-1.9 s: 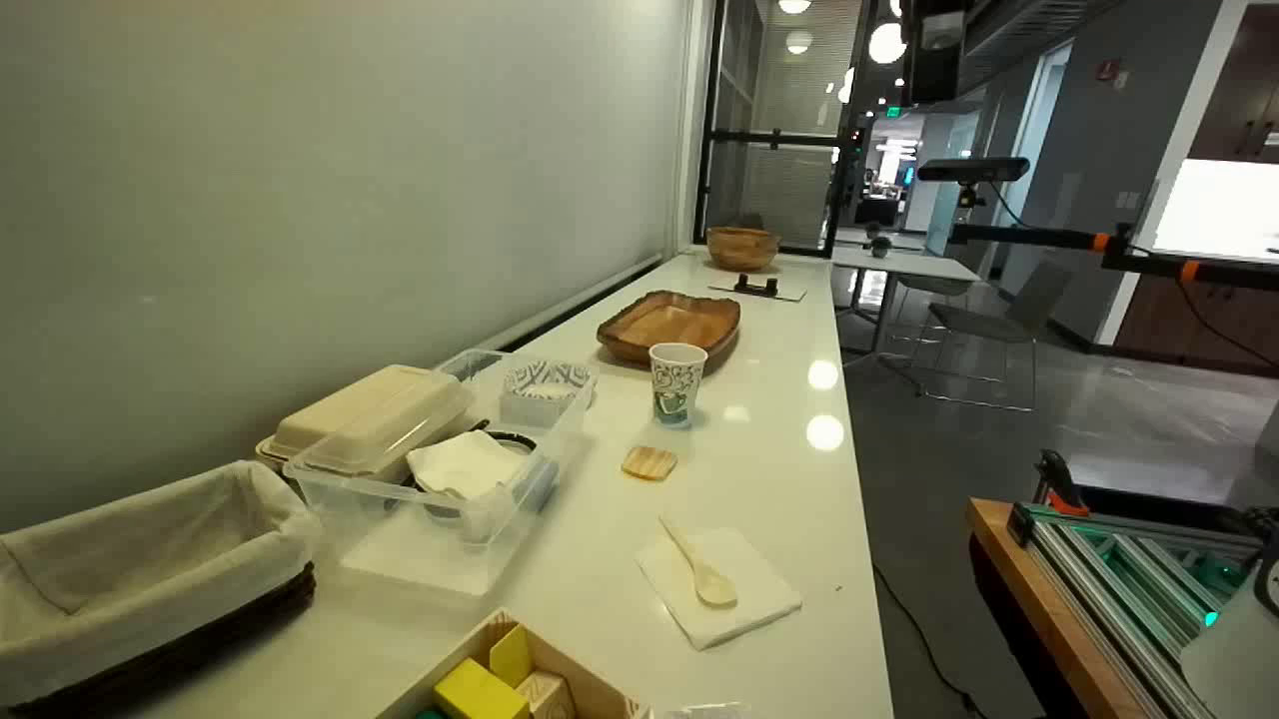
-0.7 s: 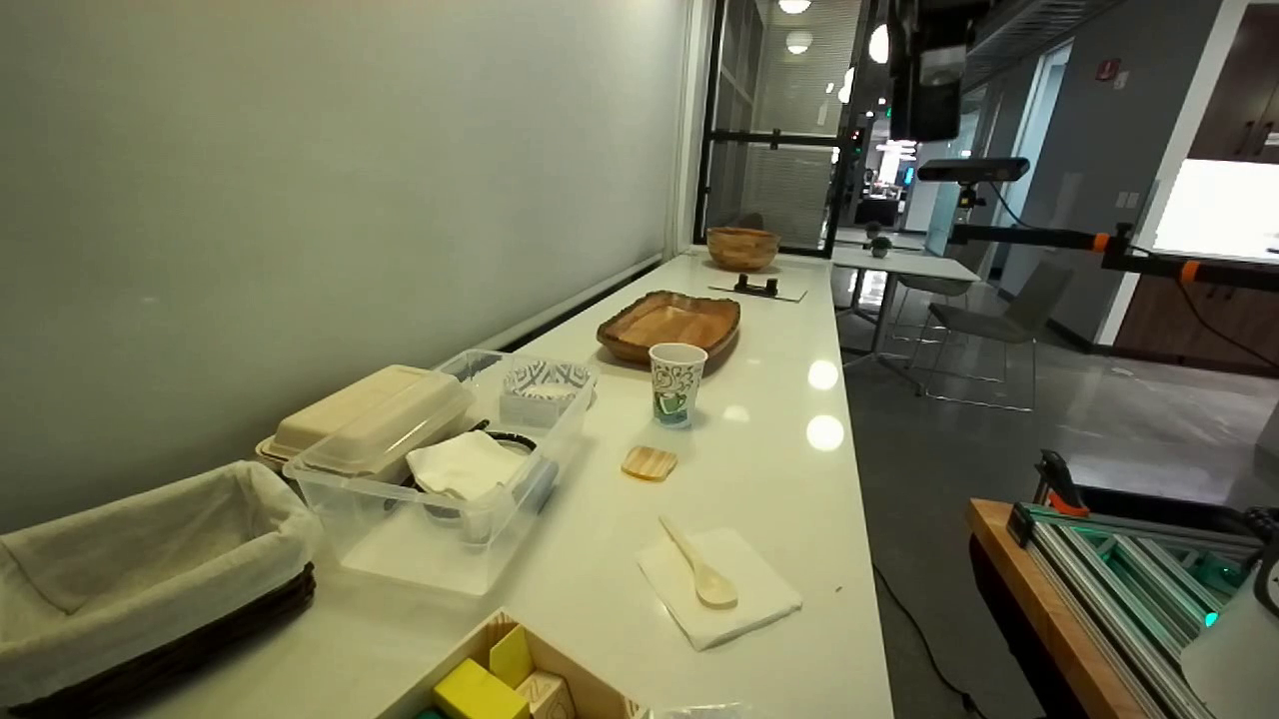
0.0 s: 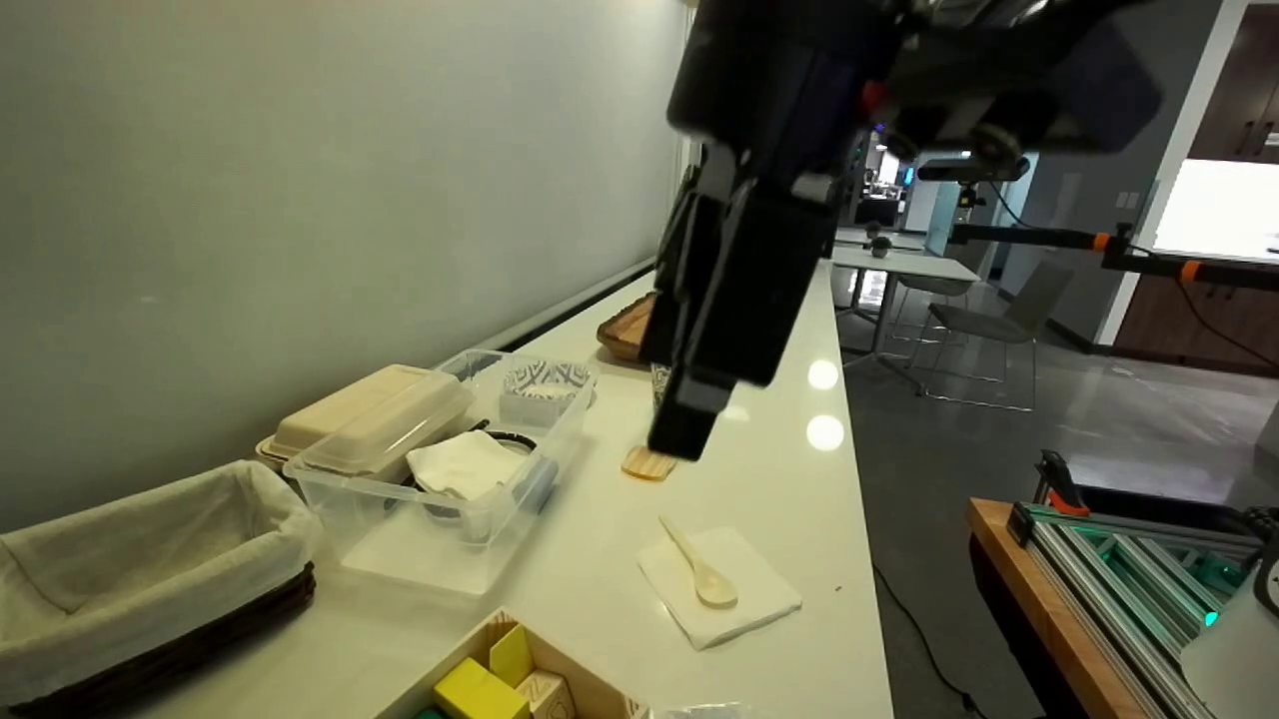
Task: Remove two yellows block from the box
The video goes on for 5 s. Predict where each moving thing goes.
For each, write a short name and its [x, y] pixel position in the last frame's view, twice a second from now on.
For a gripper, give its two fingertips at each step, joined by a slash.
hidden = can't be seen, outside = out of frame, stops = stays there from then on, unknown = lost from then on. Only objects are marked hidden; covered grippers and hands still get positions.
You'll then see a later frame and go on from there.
gripper: [653, 364]/[672, 447] [653, 450]/[670, 549] [640, 487]/[664, 590] [557, 588]/[602, 692] [497, 660]/outside [473, 673]/outside [438, 704]/outside [432, 707]/outside [441, 708]/outside [429, 715]/outside outside

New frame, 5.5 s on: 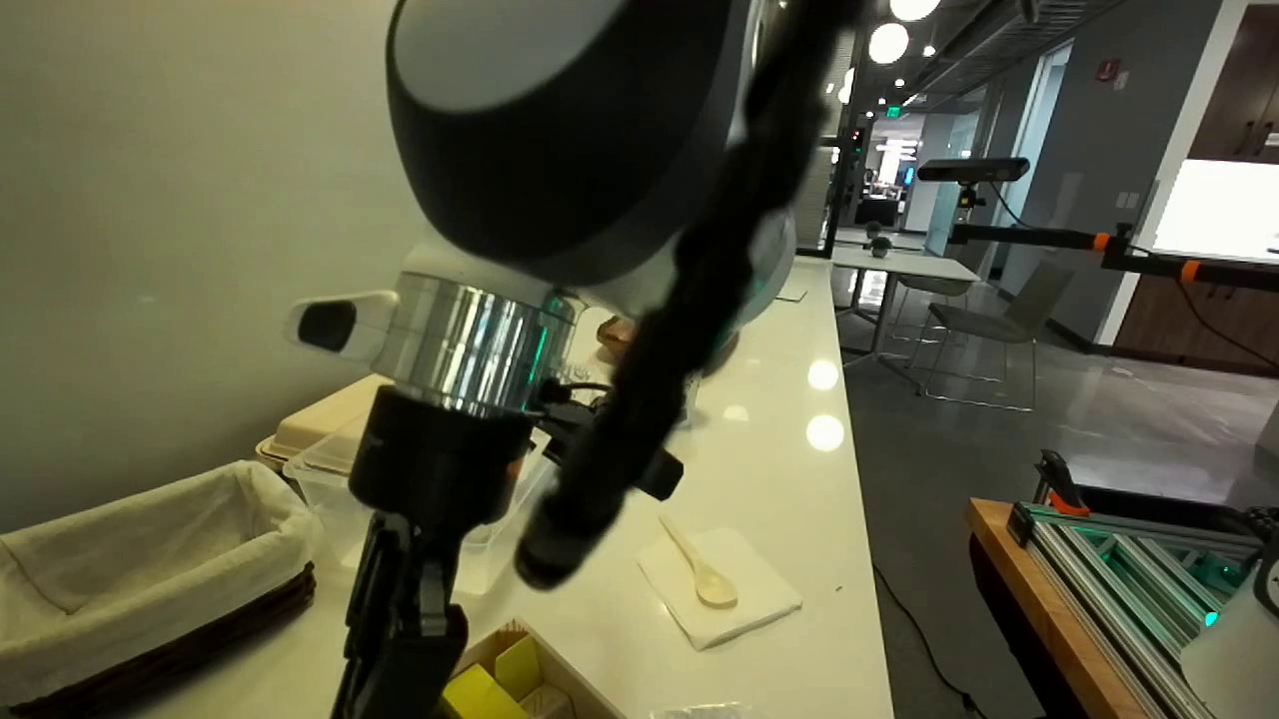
yellow arch block: hidden [395, 616] [502, 551] [587, 553] [618, 567] [621, 596] [616, 609] stops
yellow wedge block: [518, 669] [518, 669] [518, 669] [518, 669] [518, 669] [518, 669] [514, 672] [486, 693] stops
yellow rectangular block: [482, 705] [482, 705] [482, 705] [482, 705] [482, 705] [482, 705] [476, 707] [440, 717] stops
gripper: outside [318, 565]/[304, 601] [473, 506]/[469, 535] [566, 534]/[563, 562] [590, 536]/[580, 561] [594, 564]/[580, 588] [597, 572]/[574, 603] [565, 583]/[501, 651] [512, 597]/[429, 673] [497, 622]/[455, 668] [512, 635]/[480, 675]

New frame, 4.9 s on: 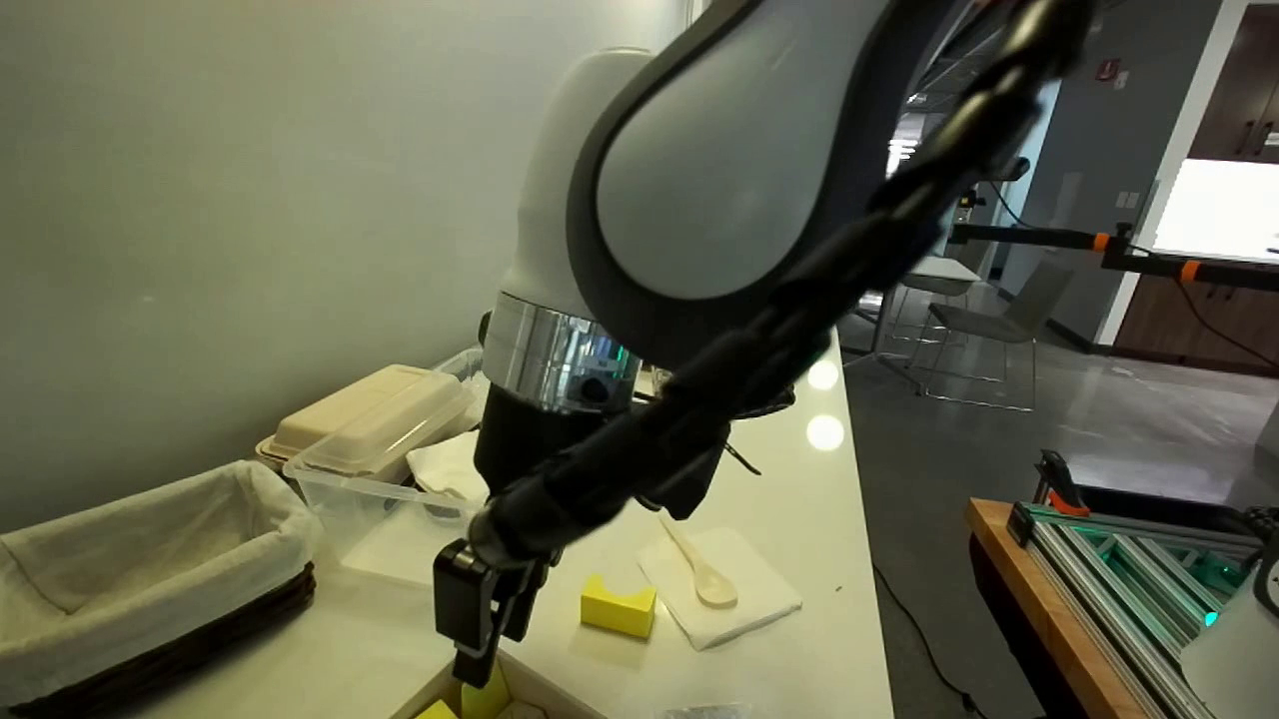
gripper: [508, 632]/[473, 675] [517, 637]/[487, 679] [501, 644]/[476, 684] [487, 640]/[460, 680] [474, 658]/[446, 698] [473, 646]/[438, 698] [481, 643]/[453, 685] [497, 626]/[457, 691] [499, 631]/[461, 693] [501, 640]/[467, 696] [498, 643]/[466, 696]

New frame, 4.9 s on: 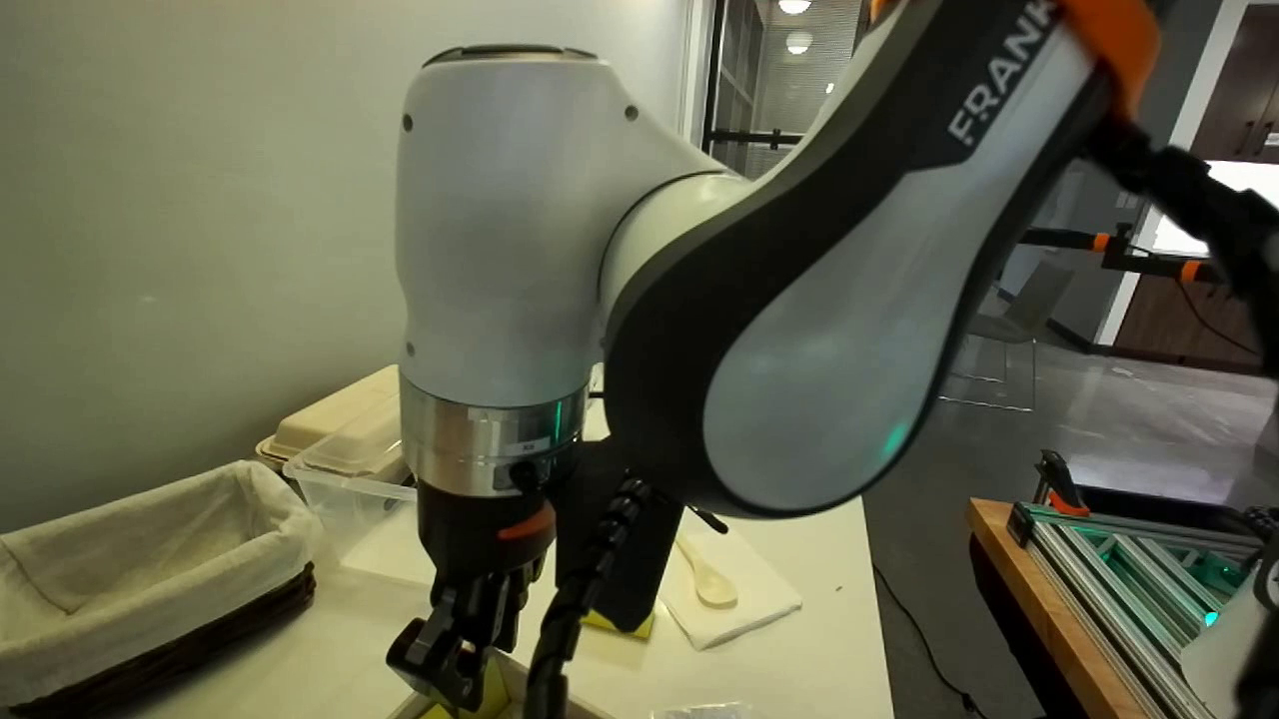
yellow wedge block: [484, 693] [483, 693] [482, 693] [471, 697] [460, 701] [460, 708] [465, 700] stops
gripper: [497, 643]/[467, 696] [497, 642]/[464, 698] [493, 643]/[462, 694] [473, 659]/[464, 673] [459, 665]/[459, 666] [459, 690]/[458, 692] [462, 694]/[461, 696] [473, 665]/[461, 696] [479, 642]/[471, 678] [477, 644]/[472, 676] [466, 650]/[463, 672]

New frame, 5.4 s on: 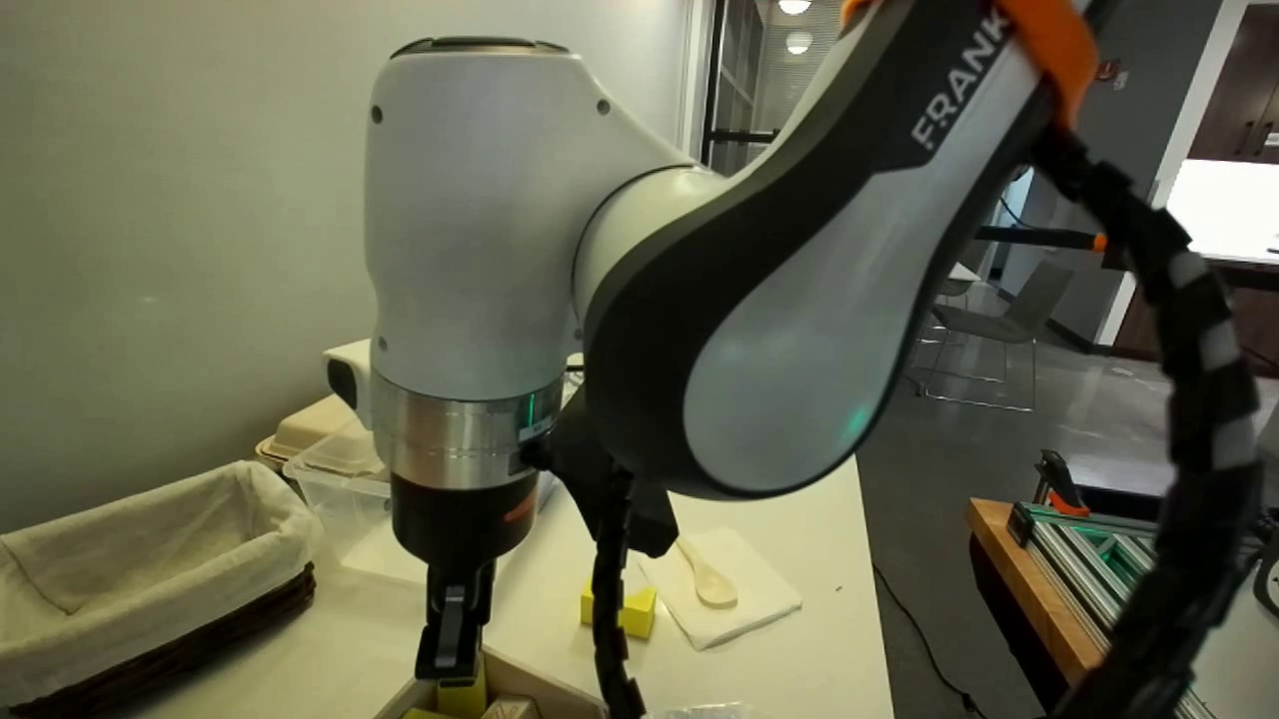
gripper: [462, 646]/[458, 675] [459, 653]/[454, 690] [454, 667]/[451, 691] [451, 676]/outside [449, 686]/outside [444, 707]/outside [449, 716]/outside outside outside outside outside

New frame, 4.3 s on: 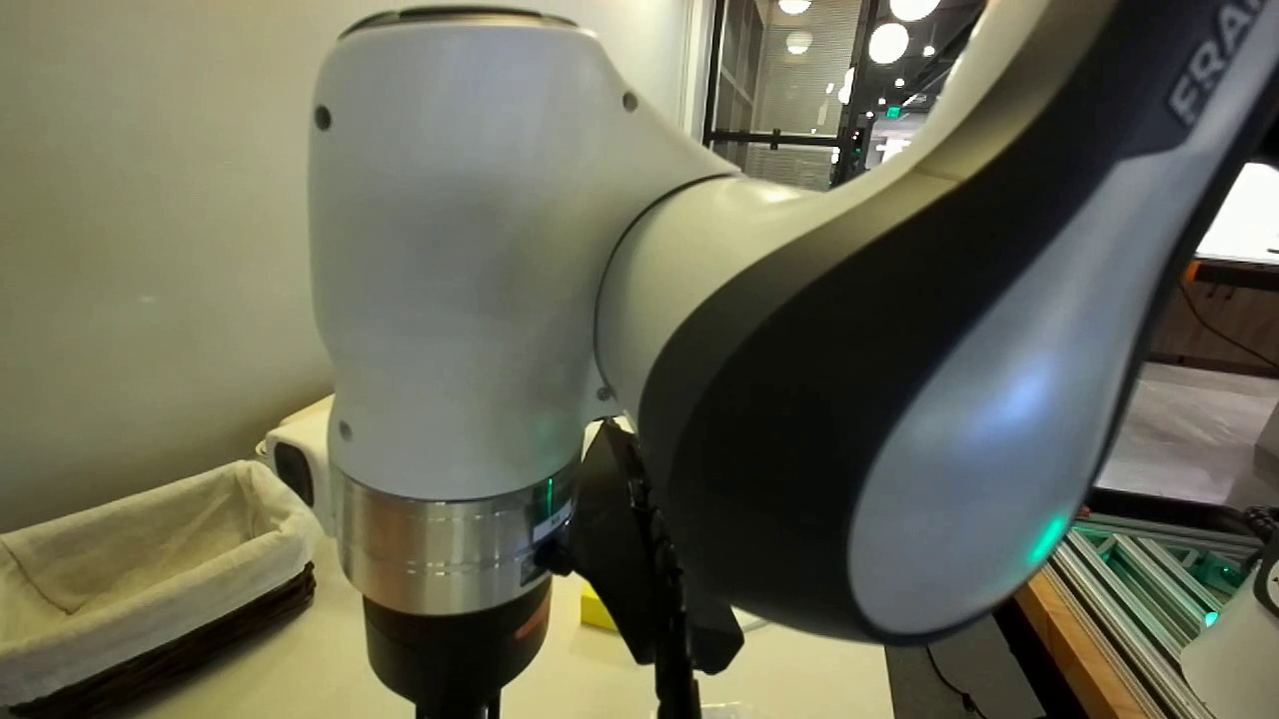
yellow wedge block: hidden hidden hidden hidden hidden hidden [408, 612] [485, 495] [572, 477] [587, 494] [602, 511]
gripper: outside outside outside outside outside [418, 688]/[416, 695] [416, 551]/[413, 556] [515, 450]/[513, 452] [595, 450]/[592, 452] [619, 465]/[617, 466] [627, 489]/[625, 489]

